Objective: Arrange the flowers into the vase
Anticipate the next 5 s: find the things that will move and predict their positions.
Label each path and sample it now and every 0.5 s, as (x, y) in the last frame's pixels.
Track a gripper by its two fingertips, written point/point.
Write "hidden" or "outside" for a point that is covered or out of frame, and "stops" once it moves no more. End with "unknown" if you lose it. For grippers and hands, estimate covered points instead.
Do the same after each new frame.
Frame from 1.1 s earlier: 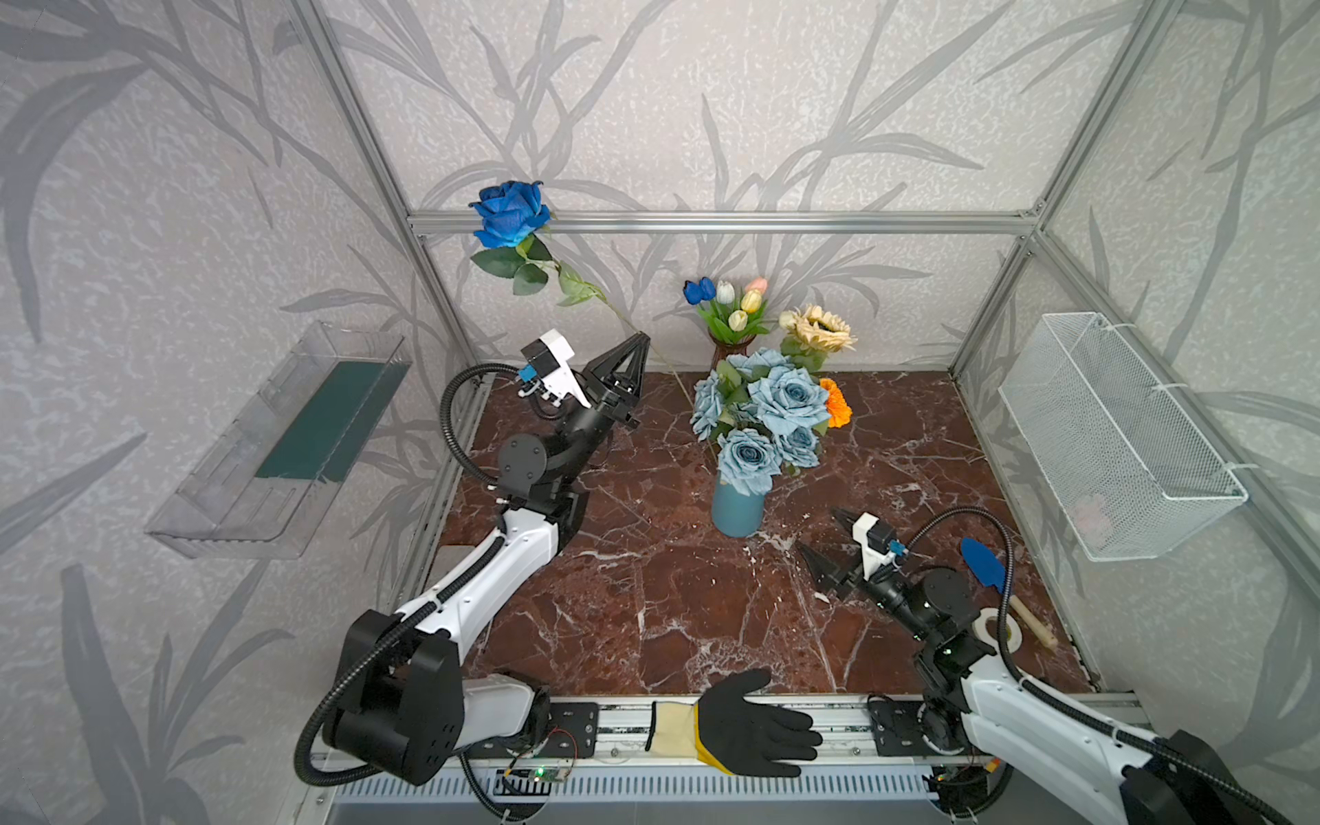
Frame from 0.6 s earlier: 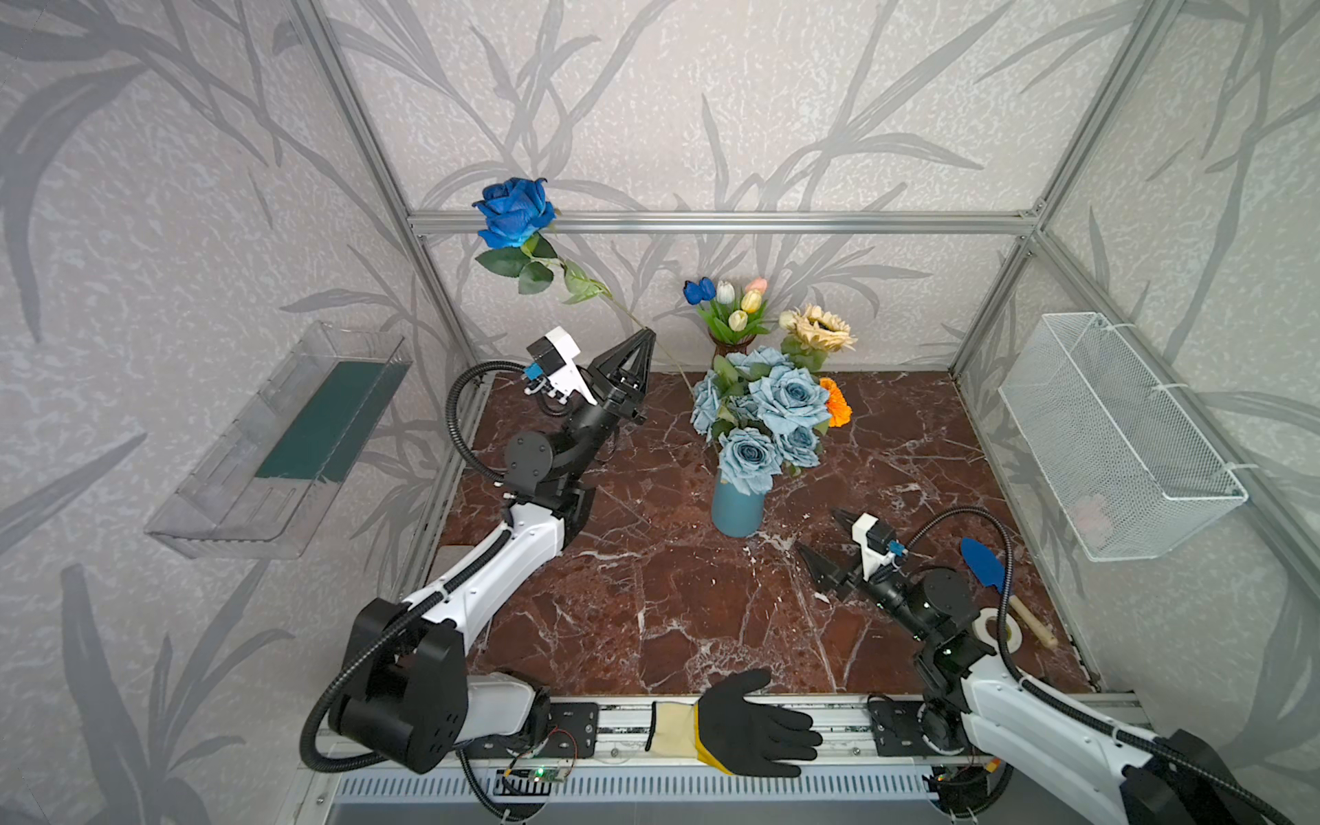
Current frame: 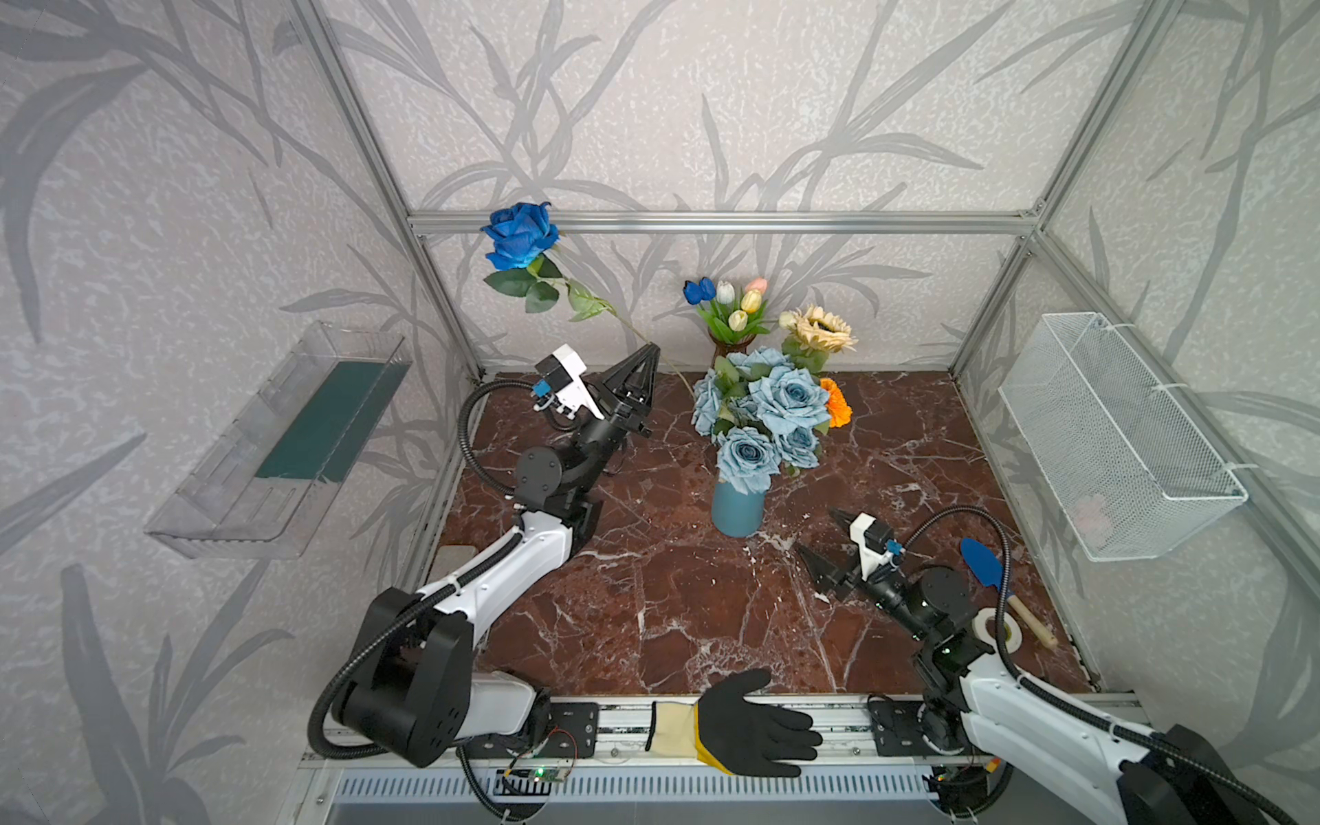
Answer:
dark blue long-stem rose: (559, 278) (524, 334) (530, 384) (534, 382) (544, 361) (565, 350) (600, 353) (638, 366) (668, 387) (673, 416) (660, 410)
left gripper: (652, 342)/(660, 349) (621, 379)/(629, 386) (613, 427)/(621, 431) (632, 411)/(640, 418) (642, 390)/(649, 395) (654, 382)/(660, 387) (670, 394)/(676, 400) (696, 411)/(702, 420) (712, 435)/(717, 445) (708, 475)/(716, 486) (691, 509)/(697, 513)
right gripper: (794, 542)/(829, 509) (792, 544)/(827, 511) (786, 549)/(821, 516) (784, 549)/(819, 514) (784, 549)/(819, 514) (782, 547)/(818, 512) (778, 542)/(815, 507) (744, 516)/(781, 489) (729, 496)/(771, 478) (724, 491)/(766, 476) (720, 482)/(765, 470)

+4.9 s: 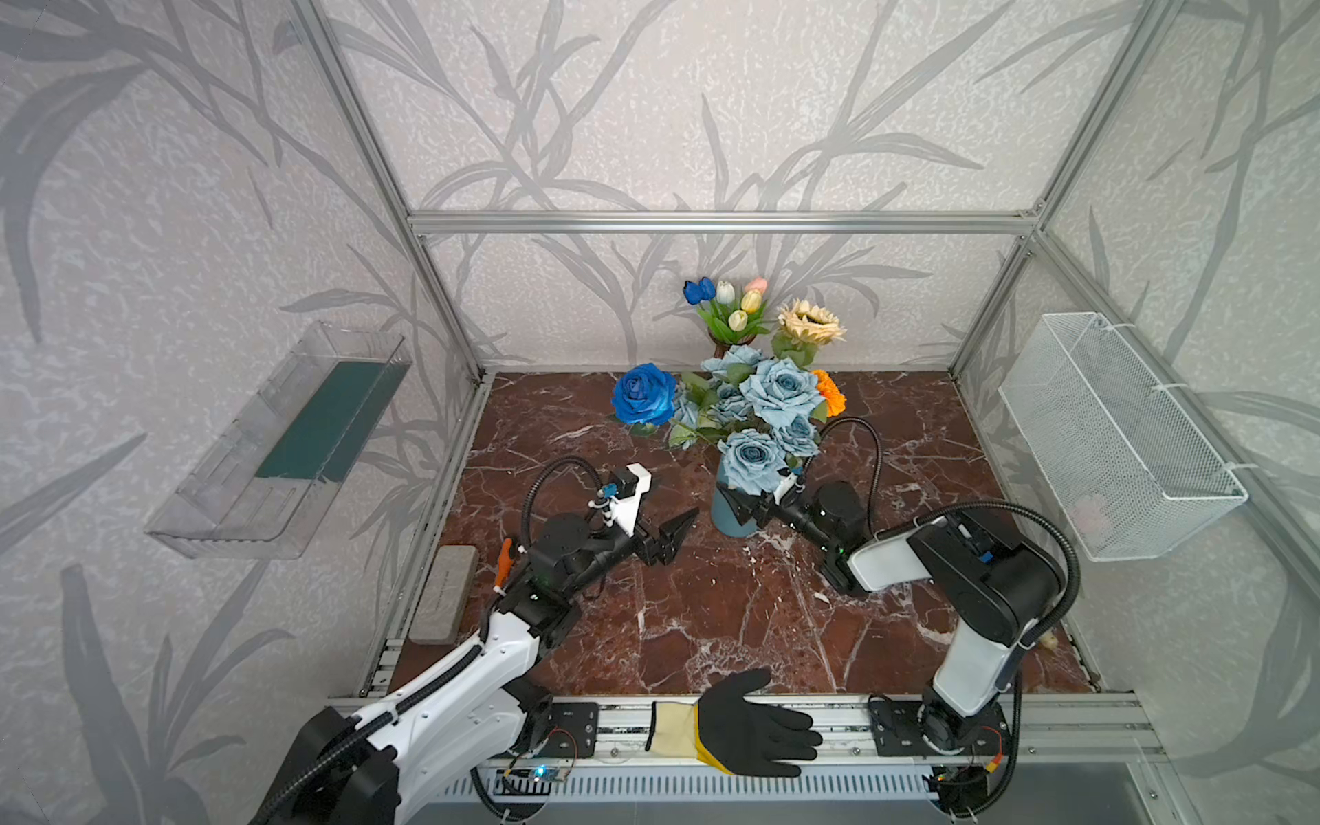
dark blue long-stem rose: (658, 412) (666, 402) (714, 332) (757, 279) (775, 260) stops
teal vase with bouquet: (759, 421) (768, 407) (807, 368) (842, 331) (854, 313) stops
left gripper: (693, 509)/(699, 514) (683, 506)/(689, 508) (677, 504)/(684, 506) (676, 503)/(683, 505) (676, 503)/(683, 505) (676, 502)/(683, 504) (652, 490)/(659, 489) (580, 478)/(593, 476) (551, 485)/(569, 483) (567, 478)/(580, 478) (565, 472)/(577, 472)
right gripper: (718, 485)/(763, 472) (728, 471)/(772, 460) (766, 425)/(806, 417) (799, 385)/(838, 378) (811, 363)/(850, 361) (811, 356)/(851, 354) (817, 370)/(858, 368) (828, 412)/(872, 406) (844, 472)/(891, 466) (837, 499)/(883, 491) (837, 493)/(885, 487)

